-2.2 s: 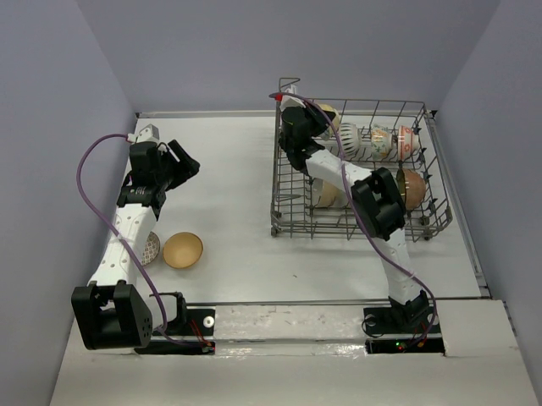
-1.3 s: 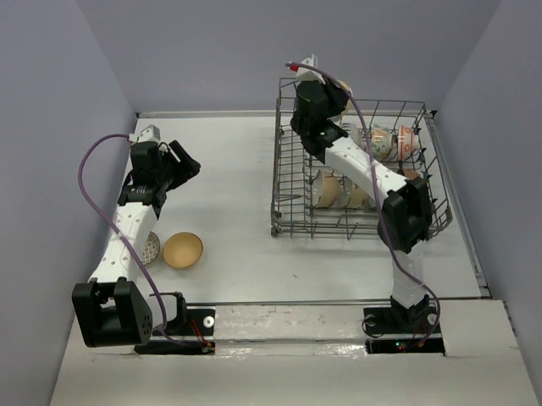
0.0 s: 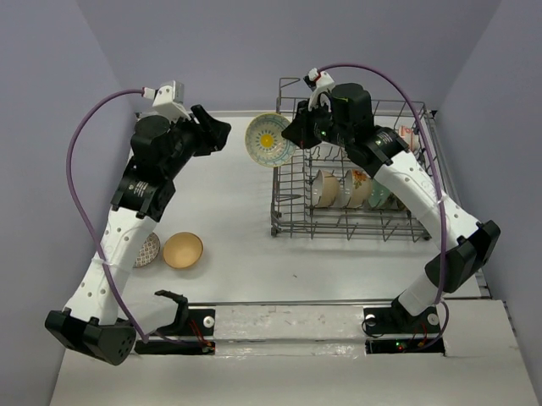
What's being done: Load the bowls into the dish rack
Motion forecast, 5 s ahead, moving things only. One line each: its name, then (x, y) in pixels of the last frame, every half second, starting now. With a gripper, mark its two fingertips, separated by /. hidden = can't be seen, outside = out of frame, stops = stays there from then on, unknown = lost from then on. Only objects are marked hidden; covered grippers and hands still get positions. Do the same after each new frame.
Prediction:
yellow bowl with blue patterned interior: (270, 140) (266, 144) (262, 149) (257, 149) (256, 152) (254, 147) (256, 146) (255, 148) (255, 151) (254, 154) (257, 151)
robot's left gripper: (214, 126)/(229, 124) (225, 129)/(241, 129) (223, 132)/(243, 131) (233, 139)/(249, 140) (238, 137)/(242, 137) (234, 135)/(240, 135) (237, 138)/(240, 138) (236, 141)/(238, 141) (235, 149)/(235, 149) (235, 152)/(235, 152) (238, 148)/(238, 148)
robot's right gripper: (281, 133)/(281, 133) (274, 138)/(274, 138) (270, 144)/(270, 144) (266, 141)/(266, 141) (265, 143)/(265, 143) (262, 136)/(262, 136) (264, 134)/(264, 134) (263, 133)/(263, 133) (252, 133)/(256, 128) (251, 132)/(262, 121) (259, 125)/(274, 110)

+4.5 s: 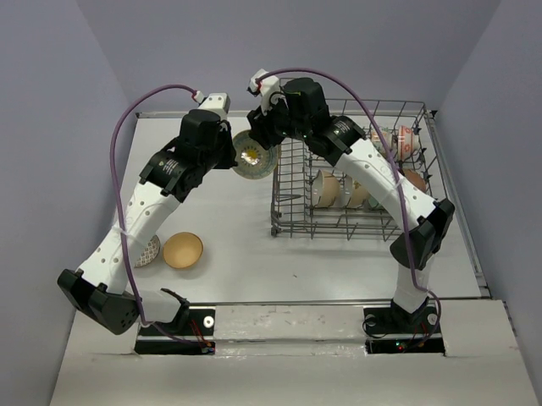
yellow bowl with blue patterned interior: (254, 154) (257, 151) (261, 155) (262, 147) (262, 142) (263, 142) (263, 140) (269, 137) (284, 130) (304, 113) hidden
robot's left gripper: (235, 152)/(235, 152) (238, 148)/(238, 148) (242, 154)/(242, 154) (244, 144)/(244, 144) (245, 141)/(245, 141) (245, 140)/(245, 140) (244, 137)/(244, 137) (247, 130)/(249, 130) (242, 121)/(259, 121) (228, 108)/(251, 105) (225, 104)/(247, 101)
robot's right gripper: (251, 132)/(262, 121) (259, 125)/(274, 110) (278, 124)/(294, 105) (259, 171)/(267, 154) (254, 174)/(261, 160) (257, 163)/(260, 156) (254, 159)/(256, 156) (257, 154)/(258, 151) (263, 148)/(264, 148) (304, 114)/(304, 113) (317, 89)/(317, 89)

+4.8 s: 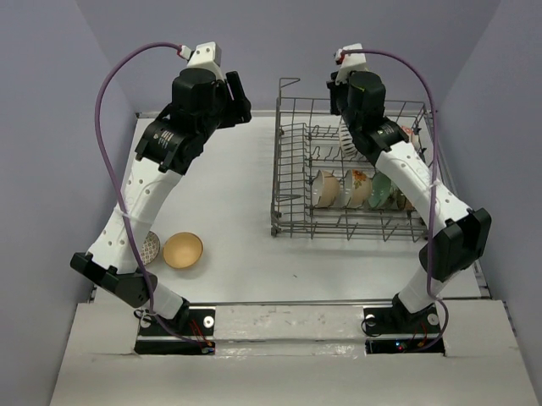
yellow bowl with blue patterned interior: hidden (320, 110) (302, 117) (300, 124) (298, 129) (297, 134) (297, 134) (298, 133) (301, 133) stops
robot's right gripper: (330, 88)/(331, 88) (314, 106)/(314, 106) (303, 110)/(303, 110) (300, 119)/(300, 119) (297, 118)/(297, 118) (296, 126)/(296, 126) (298, 126)/(298, 126) (300, 127)/(300, 127) (304, 125)/(307, 126) (306, 125)/(309, 127) (311, 124)/(315, 126)

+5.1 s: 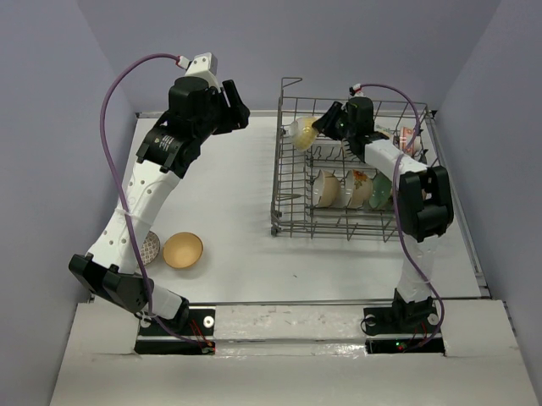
plain tan bowl: (183, 250) (183, 250) (183, 250) (183, 250) (183, 250) (183, 250) (183, 250) (185, 255) (205, 223) (218, 188) (228, 150)
robot's left gripper: (228, 114)/(249, 110) (228, 114)/(249, 110) (213, 141)/(232, 135) (157, 148)/(176, 135) (149, 148)/(169, 134) (150, 147)/(170, 133) (150, 147)/(170, 133) (151, 146)/(171, 132) (152, 145)/(172, 132) (161, 141)/(180, 129) (184, 144)/(200, 137)
robot's right gripper: (315, 125)/(319, 127) (320, 132)/(325, 134) (321, 111)/(329, 113) (238, 153)/(247, 149) (201, 220)/(210, 212) (195, 236)/(204, 226) (193, 252)/(201, 242) (196, 246)/(196, 246) (209, 230)/(209, 230) (236, 167)/(236, 167) (245, 138)/(245, 138)

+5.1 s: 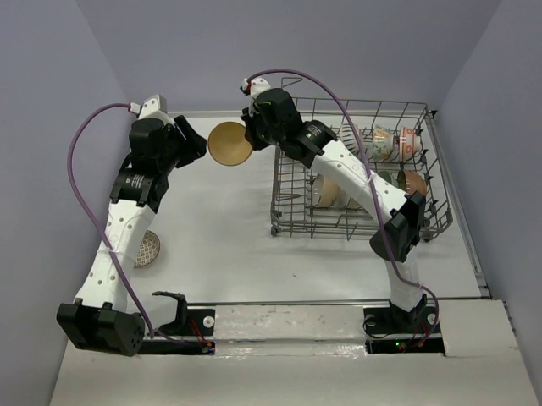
plain tan bowl: (230, 143) (233, 154) (234, 161) (234, 163) (236, 165) (236, 164) (231, 160) (232, 156) (232, 152) (230, 151) (234, 157)
robot's left gripper: (189, 146)/(205, 140) (201, 143)/(218, 139) (206, 150)/(223, 147) (210, 153)/(225, 151) (219, 162)/(222, 162) (220, 163)/(221, 163) (217, 162)/(217, 162) (218, 160)/(218, 160) (219, 155)/(219, 155) (216, 156)/(216, 155) (218, 160)/(218, 160)
robot's right gripper: (244, 136)/(244, 136) (246, 151)/(246, 151) (247, 150)/(247, 150) (242, 149)/(242, 149) (240, 149)/(240, 149) (239, 151)/(242, 145) (250, 142)/(261, 125) (222, 185)/(229, 165) (232, 183)/(239, 166) (229, 175)/(235, 163) (229, 181)/(233, 170)

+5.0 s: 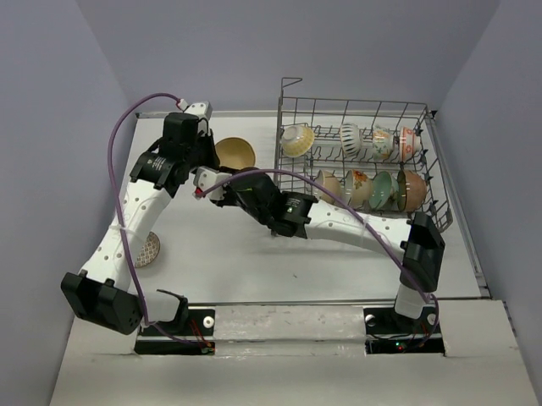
plain tan bowl: (234, 157) (239, 159) (243, 158) (254, 152) (270, 142) (303, 123) (318, 118) (312, 137) (300, 151) (293, 158) (292, 162)
robot's left gripper: (218, 160)/(218, 160) (223, 157)/(224, 157) (226, 155)/(229, 155) (222, 144)/(237, 143) (200, 128)/(224, 123) (201, 115)/(224, 108) (199, 112)/(222, 104) (197, 110)/(219, 101) (195, 114)/(217, 105) stops
robot's right gripper: (229, 181)/(233, 170) (228, 177)/(228, 177) (231, 177)/(231, 176) (233, 174)/(234, 173) (247, 164)/(248, 164) (290, 127)/(291, 126) (294, 128)/(295, 127) (308, 130)/(308, 130) (297, 139)/(297, 139) (291, 148)/(291, 148) (290, 152)/(290, 152)

